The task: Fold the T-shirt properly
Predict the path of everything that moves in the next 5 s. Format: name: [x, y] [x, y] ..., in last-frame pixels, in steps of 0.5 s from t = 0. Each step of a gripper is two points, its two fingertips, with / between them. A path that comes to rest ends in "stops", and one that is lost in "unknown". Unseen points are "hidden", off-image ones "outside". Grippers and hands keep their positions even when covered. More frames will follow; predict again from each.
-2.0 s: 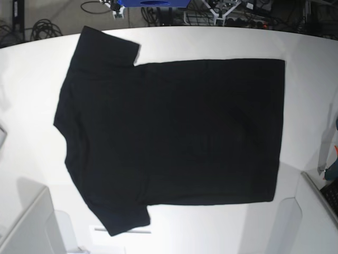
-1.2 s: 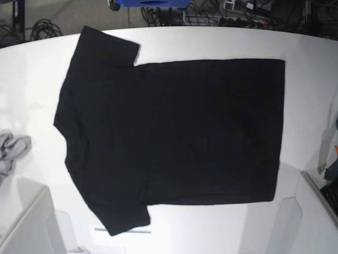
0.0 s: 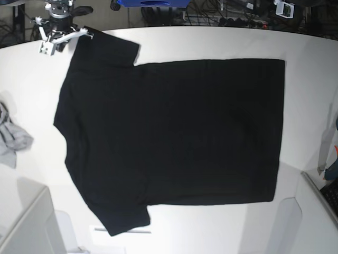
robot's left gripper: [261, 18]/[261, 18] [293, 46]/[288, 46] [297, 59]/[284, 62] [300, 59]/[290, 61] [298, 58]/[286, 60] [298, 60]/[287, 62] [298, 59]/[286, 62] [293, 60]/[282, 63] [286, 57]/[276, 62] [286, 66]/[276, 71] [276, 71]/[276, 71]
robot's right gripper: [58, 54]/[58, 54] [62, 71]/[62, 71] [81, 92]/[63, 86] [77, 96]/[62, 87] [65, 89]/[53, 79] [64, 90]/[53, 79] [64, 89]/[52, 78] [69, 90]/[56, 80] [73, 89]/[65, 82] [73, 88]/[65, 82] [71, 85]/[67, 82]

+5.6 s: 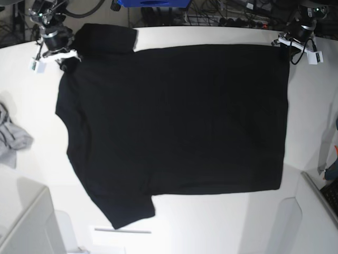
black T-shirt: [168, 122] [169, 127] [172, 145] [171, 149] stops
robot's left gripper: [283, 62]/[282, 62] [283, 70]/[283, 70] [297, 104]/[297, 105] [287, 128]/[287, 128] [289, 132]/[289, 132] [307, 123]/[294, 136] [305, 80]/[291, 92] [305, 75]/[291, 86] [305, 75]/[291, 87] [305, 72]/[292, 85] [303, 89]/[290, 102]
robot's right gripper: [66, 74]/[65, 74] [70, 85]/[69, 85] [67, 125]/[66, 124] [80, 149]/[79, 149] [79, 144]/[78, 143] [58, 141]/[50, 130] [84, 102]/[76, 91] [87, 103]/[82, 97] [84, 140]/[84, 140] [86, 164]/[77, 150] [76, 107]/[69, 94]

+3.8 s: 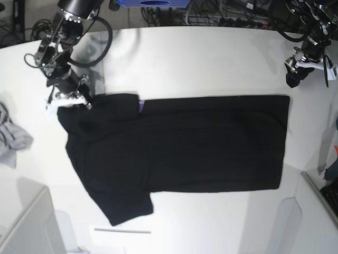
black T-shirt: [170, 149] [171, 150] [171, 150] [172, 150] [173, 137] [175, 101] [175, 95] stops
robot's left gripper: [305, 75]/[291, 86] [308, 79]/[295, 91] [305, 83]/[291, 95] [293, 102]/[280, 116] [276, 109]/[276, 109] [290, 69]/[289, 69] [291, 63]/[290, 64] [320, 64]/[309, 73] [321, 89]/[321, 89] [330, 85]/[323, 89] [328, 102]/[315, 108]
robot's right gripper: [83, 111]/[83, 111] [87, 165]/[86, 164] [76, 125]/[67, 113] [70, 122]/[64, 109] [65, 113]/[64, 113] [63, 62]/[62, 61] [62, 56]/[61, 55] [53, 72]/[48, 61] [78, 154]/[70, 144] [93, 167]/[80, 160] [95, 159]/[93, 158]

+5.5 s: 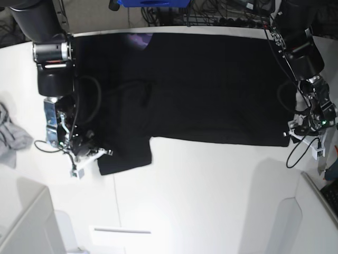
black T-shirt: [176, 94] [176, 94] [176, 94] [176, 94] [176, 93] [177, 91] [179, 83] [182, 74] [185, 65] [186, 63] [184, 72]
robot's left gripper: [306, 135]/[293, 139] [295, 142]/[281, 145] [303, 136]/[289, 142] [299, 146]/[281, 153] [289, 146]/[280, 150] [287, 145]/[287, 145] [304, 112]/[303, 112] [307, 90]/[306, 90] [306, 72]/[305, 72] [302, 71]/[301, 71] [300, 69]/[300, 69]
robot's right gripper: [98, 158]/[97, 158] [99, 158]/[98, 157] [99, 157]/[99, 157] [99, 158]/[99, 157] [99, 158]/[98, 157] [91, 162]/[90, 162] [72, 130]/[72, 130] [70, 89]/[70, 89] [75, 63]/[75, 63] [77, 60]/[76, 59] [83, 75]/[82, 75]

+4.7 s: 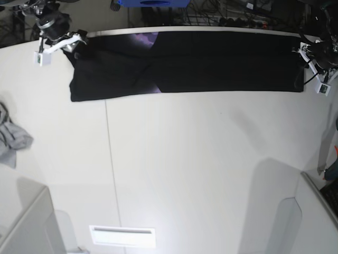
black T-shirt: [186, 63] [183, 78] [180, 92] [177, 102] [177, 102] [179, 100] [170, 100] [155, 101] [150, 101] stops
robot's left gripper: [312, 73]/[297, 67] [293, 60]/[293, 60] [278, 97]/[278, 97] [299, 111]/[299, 111] [299, 98]/[281, 103] [280, 107]/[279, 107] [246, 111]/[245, 111] [192, 111]/[190, 111] [178, 108]/[176, 108] [171, 114]/[170, 113] [171, 114]/[169, 113]
robot's right gripper: [81, 62]/[71, 58] [88, 73]/[88, 73] [81, 107]/[81, 107] [70, 123]/[70, 123] [76, 115]/[76, 115] [77, 111]/[77, 111] stops

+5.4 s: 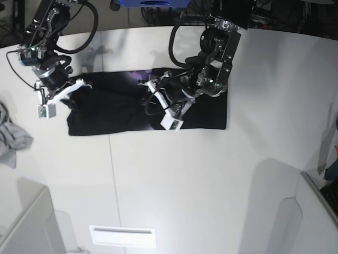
black T-shirt: [147, 101] [147, 101] [147, 101] [147, 101] [146, 101] [139, 101] [151, 101] [164, 101] [163, 100] [164, 99] [168, 99]
robot's left gripper: [149, 105]/[137, 101] [240, 116]/[240, 116] [256, 91]/[256, 91] [238, 95]/[238, 95] [220, 103]/[220, 103] [202, 103]/[202, 103] [197, 97]/[197, 97] [197, 95]/[197, 95] [202, 95]/[202, 95] [221, 85]/[221, 85] [287, 68]/[287, 68]
robot's right gripper: [76, 112]/[76, 112] [70, 113]/[54, 109] [73, 110]/[59, 107] [77, 115]/[64, 111] [87, 113]/[78, 111] [67, 119]/[66, 119] [129, 114]/[127, 114] [174, 111]/[172, 111] [171, 109]/[169, 109] [176, 109]/[174, 109] [205, 96]/[192, 101]

